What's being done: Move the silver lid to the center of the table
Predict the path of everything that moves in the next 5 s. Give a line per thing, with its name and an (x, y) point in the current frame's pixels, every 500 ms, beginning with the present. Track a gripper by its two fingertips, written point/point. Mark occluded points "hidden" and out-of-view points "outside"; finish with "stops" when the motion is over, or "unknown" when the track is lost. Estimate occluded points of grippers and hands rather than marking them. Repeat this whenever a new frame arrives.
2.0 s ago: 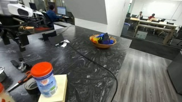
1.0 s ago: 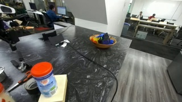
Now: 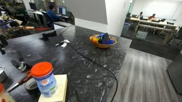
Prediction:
black robot gripper: (4, 54)/(0, 48) (4, 54)/(0, 49) (6, 54)/(0, 49) (4, 57)/(0, 52) (2, 60)/(0, 55) (1, 63)/(0, 58) outside (1, 66)/(0, 62) (0, 67)/(0, 63) (0, 67)/(0, 64) (0, 67)/(0, 65)

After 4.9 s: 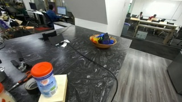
silver lid: (1, 71) (0, 71) (0, 70) (0, 66) (0, 62) (13, 63) (29, 60) (35, 61) (41, 63) (45, 65) (45, 65)
black robot gripper: (0, 67)/(0, 65) outside outside outside outside (15, 62)/(12, 60) (29, 60)/(26, 58) (36, 61)/(33, 59) (42, 62)/(39, 60) (47, 63)/(44, 61) (47, 64)/(42, 61)

